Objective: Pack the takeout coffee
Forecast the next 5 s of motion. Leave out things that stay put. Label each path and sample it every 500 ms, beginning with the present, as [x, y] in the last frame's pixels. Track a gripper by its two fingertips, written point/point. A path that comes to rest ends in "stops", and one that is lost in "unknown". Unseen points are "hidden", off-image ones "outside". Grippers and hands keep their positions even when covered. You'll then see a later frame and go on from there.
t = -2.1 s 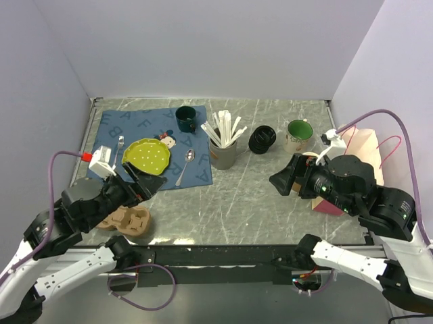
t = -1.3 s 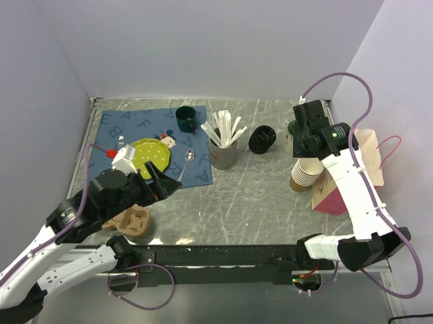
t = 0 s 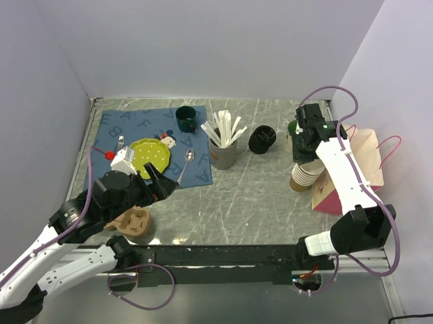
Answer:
brown paper cup: [309, 165] [314, 163] [288, 177] [263, 190] [247, 199] [237, 205] [229, 210] stops
robot's left gripper: [158, 189]/[177, 183] [159, 189]/[179, 183] [151, 183]/[172, 176] [150, 184]/[172, 176] [143, 190]/[165, 179] [138, 193]/[158, 180] [151, 192]/[172, 184] [164, 187]/[185, 180] [167, 179]/[188, 172] stops
robot's right gripper: [300, 163]/[300, 163] [307, 157]/[307, 157] [318, 127]/[318, 127] [254, 175]/[254, 175] [224, 205]/[224, 205] [220, 207]/[225, 206] [241, 177]/[247, 177] [274, 137]/[283, 139] [274, 126]/[283, 128] [271, 131]/[279, 132] [271, 136]/[276, 136]

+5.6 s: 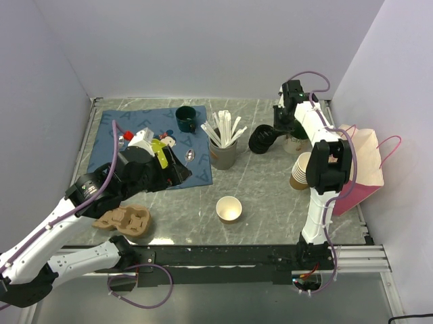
black cup lid: [265, 135] [267, 125] [272, 116] [235, 135] [235, 138] [235, 143] [237, 150] [239, 154] [240, 155] [240, 154] [241, 160]
robot's left gripper: [168, 179]/[190, 172] [168, 177]/[190, 171] [170, 162]/[194, 156] [185, 142]/[205, 135] [209, 138]/[226, 133] [217, 143]/[223, 142] [225, 153]/[225, 153] [221, 157]/[231, 156] [226, 160]/[234, 158] [231, 161]/[235, 159] [240, 166]/[240, 166]
robot's right gripper: [274, 135]/[277, 136] [276, 127]/[278, 128] [281, 120]/[283, 120] [247, 135]/[249, 135] [248, 139]/[251, 139] [245, 142]/[248, 142] [246, 143]/[248, 143] [247, 148]/[247, 148] [248, 147]/[248, 147] [248, 147]/[248, 147] [241, 148]/[252, 146]

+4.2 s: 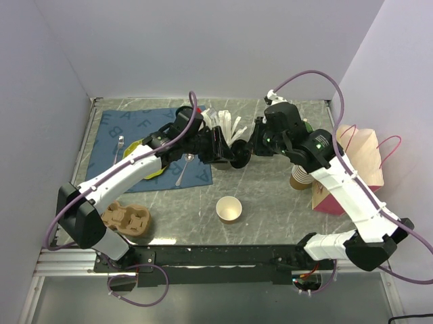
black cup lid: [240, 154] [240, 155] [242, 165] [233, 165] [230, 162] [229, 161] [228, 160] [227, 158] [237, 158] [234, 193] [232, 206]
robot's left gripper: [227, 161]/[235, 159] [236, 160]/[236, 160] [241, 170]/[241, 170] [236, 169]/[236, 169] [234, 169]/[234, 168] [233, 167]/[233, 167] [233, 166]/[233, 166] [233, 169]/[232, 164] [196, 150]/[205, 140] [155, 163]/[173, 151] [157, 175]/[175, 166]
robot's right gripper: [248, 146]/[249, 146] [244, 147]/[249, 148] [249, 148]/[259, 143] [240, 149]/[246, 142] [237, 158]/[242, 153] [238, 162]/[242, 157] [233, 157]/[236, 154] [235, 153]/[235, 153] [250, 155]/[250, 155] [248, 199]/[248, 199] [242, 204]/[242, 204]

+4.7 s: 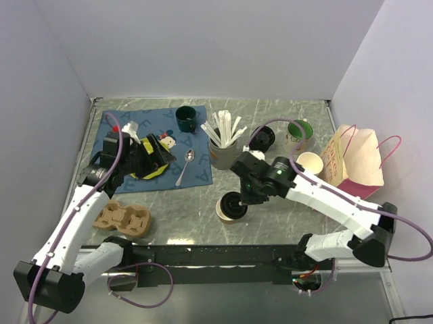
robot's left gripper: [156, 169]/[174, 158] [158, 176]/[176, 167] [159, 176]/[177, 168] [164, 178]/[181, 172] [194, 196]/[207, 195] [204, 204]/[215, 203] [206, 210]/[216, 209] [206, 210]/[217, 209] [204, 208]/[217, 207] [208, 211]/[218, 211] [210, 214]/[217, 213]
robot's right gripper: [246, 203]/[246, 203] [241, 205]/[241, 205] [239, 205]/[239, 205] [234, 203]/[241, 202] [235, 202]/[247, 202] [230, 204]/[240, 202] [229, 204]/[236, 203] [229, 201]/[241, 200] [234, 205]/[247, 206] [232, 209]/[244, 209] [231, 210]/[238, 210]

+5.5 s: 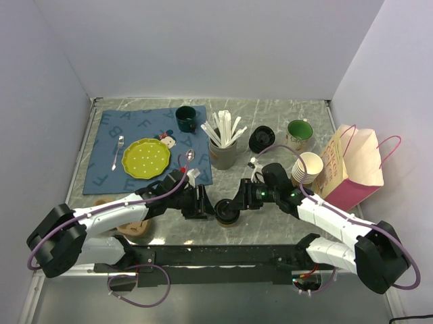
robot's left gripper: [206, 217]/[216, 214] [208, 208]/[222, 206] [211, 211]/[222, 210] [212, 211]/[223, 210] [212, 211]/[223, 210] [212, 211]/[223, 210] [213, 211]/[224, 210] [214, 211]/[225, 210] [214, 211]/[225, 210] [215, 212]/[225, 211] [212, 209]/[226, 207]
robot's right gripper: [229, 208]/[235, 208] [229, 205]/[234, 205] [229, 206]/[235, 205] [230, 203]/[241, 202] [239, 222]/[246, 223] [235, 218]/[241, 220] [238, 218]/[240, 219] [243, 207]/[247, 208] [240, 206]/[244, 207] [240, 208]/[242, 209] [243, 194]/[247, 195]

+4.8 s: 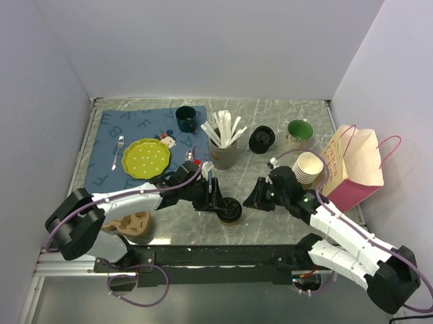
brown paper cup: [229, 213] [228, 211] [228, 211] [228, 211] [228, 211] [230, 208] [253, 193] [261, 181] [259, 173] stops
black cup lid: [229, 210] [228, 209] [228, 209] [228, 209] [228, 208] [231, 204] [254, 190] [261, 177] [259, 168] stops
robot's left gripper: [215, 210]/[226, 208] [215, 195]/[233, 194] [193, 194]/[213, 194] [179, 200]/[200, 200] [178, 201]/[199, 200] [178, 201]/[199, 200] [178, 201]/[199, 200] [178, 201]/[199, 200] [175, 200]/[197, 198] [178, 191]/[200, 189] [180, 192]/[201, 190]
robot's right gripper: [244, 204]/[247, 204] [247, 195]/[253, 197] [234, 191]/[243, 189] [227, 199]/[235, 195] [230, 201]/[235, 198] [236, 198]/[237, 197] [265, 187]/[265, 186] [269, 172]/[270, 172] [266, 163]/[272, 164] [294, 135]/[306, 138] [339, 138]/[356, 144]

